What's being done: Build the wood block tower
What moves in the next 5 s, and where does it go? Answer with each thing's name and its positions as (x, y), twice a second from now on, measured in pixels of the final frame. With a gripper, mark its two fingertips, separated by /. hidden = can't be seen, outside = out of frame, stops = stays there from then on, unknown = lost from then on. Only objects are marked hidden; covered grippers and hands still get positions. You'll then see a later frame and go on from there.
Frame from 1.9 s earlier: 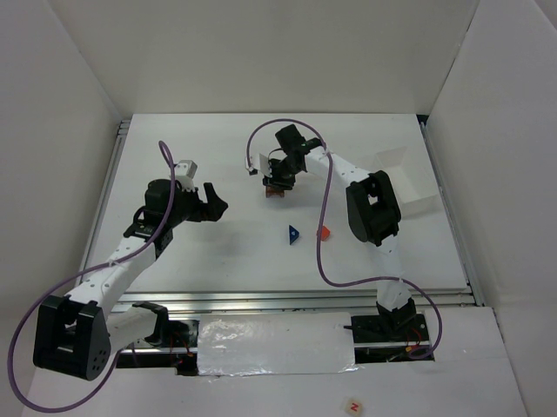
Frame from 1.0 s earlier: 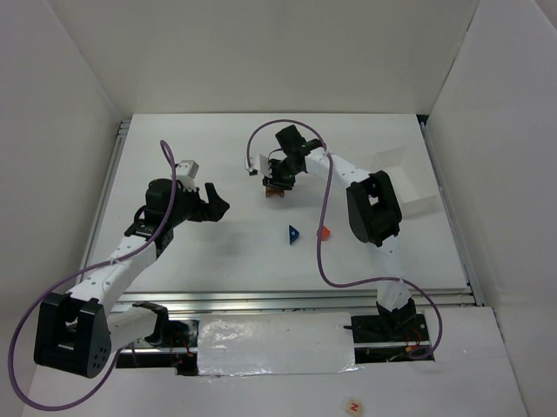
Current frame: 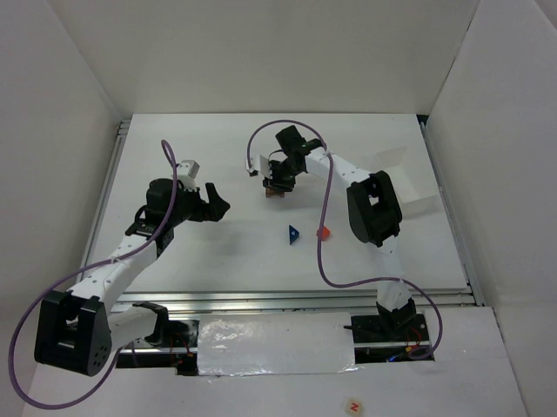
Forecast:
robot's left gripper: (206, 202)/(228, 204) (206, 202)/(229, 205) (206, 202)/(229, 205) (206, 202)/(229, 205) (206, 202)/(229, 205) (207, 203)/(229, 205) (207, 203)/(230, 205) (207, 203)/(230, 205) (206, 198)/(229, 202) (261, 204)/(281, 218) (305, 219)/(321, 239)
robot's right gripper: (275, 193)/(274, 184) (275, 193)/(274, 184) (276, 194)/(275, 182) (275, 194)/(274, 181) (275, 193)/(274, 180) (274, 192)/(273, 179) (275, 195)/(274, 179) (275, 197)/(274, 174) (289, 190)/(303, 163) (336, 184)/(366, 187) (373, 203)/(400, 219)

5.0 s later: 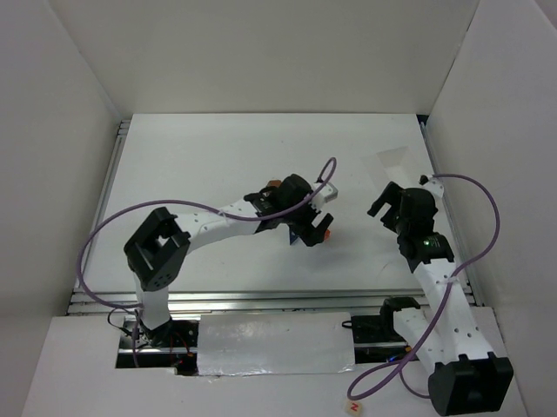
red cube: (323, 233) hidden hidden (313, 235) (295, 227) (275, 217) (269, 210) (269, 207) stops
robot's left gripper: (307, 221)/(323, 240) (314, 231)/(329, 248) (319, 232)/(326, 241) (315, 233)/(321, 241) (284, 211)/(289, 221) (273, 217)/(274, 229) (265, 204)/(268, 215) stops
robot's right gripper: (375, 204)/(401, 219) (376, 206)/(401, 222) (374, 207)/(399, 223) (360, 207)/(386, 215) (319, 213)/(338, 190) (296, 202)/(298, 166) (289, 220)/(280, 190) (275, 219)/(268, 190) (270, 219)/(266, 201) (270, 219)/(265, 200) (268, 214)/(265, 203)

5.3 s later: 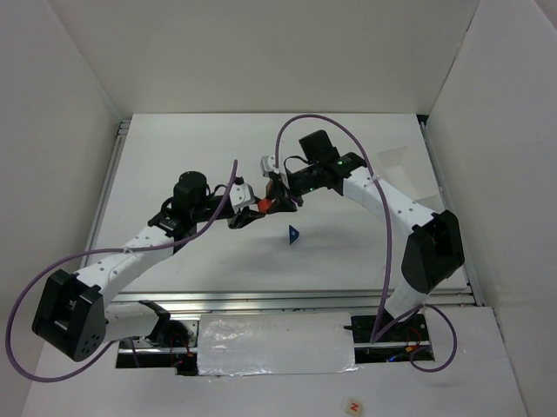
red cube: (265, 205) (272, 188) hidden hidden (275, 177) (275, 179) hidden hidden hidden hidden hidden
robot's left gripper: (262, 201)/(266, 215) (239, 192)/(253, 216) (213, 192)/(236, 206) (212, 196)/(235, 208) stops
robot's right gripper: (267, 211)/(265, 201) (275, 196)/(276, 185) (283, 182)/(283, 172) (280, 182)/(279, 172) (276, 184)/(274, 174) stops

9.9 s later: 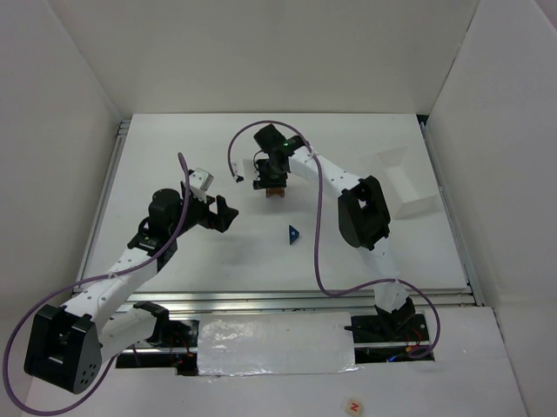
robot's left gripper: (215, 199)/(238, 210) (216, 199)/(238, 211) (216, 199)/(239, 211) (217, 199)/(239, 211) (219, 203)/(240, 215) (255, 219)/(275, 234) (283, 230)/(305, 244) (279, 240)/(297, 250) (290, 239)/(295, 242) (291, 238)/(295, 240) (290, 229)/(293, 231)
robot's right gripper: (273, 188)/(271, 176) (274, 188)/(272, 177) (274, 190)/(272, 176) (275, 197)/(272, 170) (281, 176)/(289, 146) (329, 165)/(361, 166) (362, 183)/(390, 197) (365, 187)/(392, 201) (365, 188)/(392, 202) (362, 190)/(389, 203) (344, 204)/(368, 212)

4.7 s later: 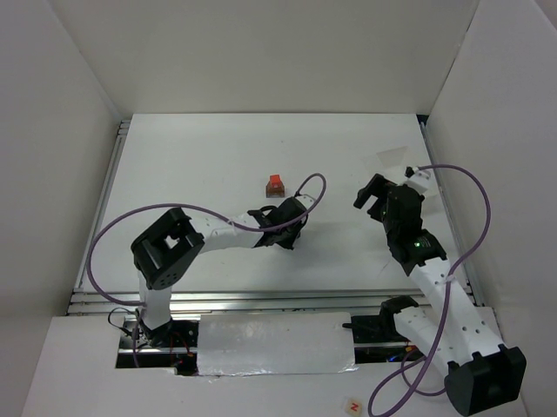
blue triangular block: (295, 234) (296, 222) (296, 212) (292, 210) (290, 209) (293, 195) (289, 174) (276, 165) (271, 163) hidden hidden
robot's left gripper: (289, 239)/(293, 241) (292, 221)/(296, 223) (292, 221)/(296, 223) (290, 218)/(293, 220) (289, 219)/(293, 221) (283, 216)/(295, 222) (224, 199)/(251, 202) (190, 204)/(216, 200) stops
robot's right gripper: (361, 191)/(388, 204) (326, 211)/(346, 215) (298, 218)/(311, 214) (290, 213)/(303, 213) (289, 209)/(297, 210) (288, 203)/(296, 202) (291, 156)/(300, 150) (276, 155)/(276, 143) (273, 173)/(270, 163) (271, 180)/(268, 171) (273, 182)/(270, 172)

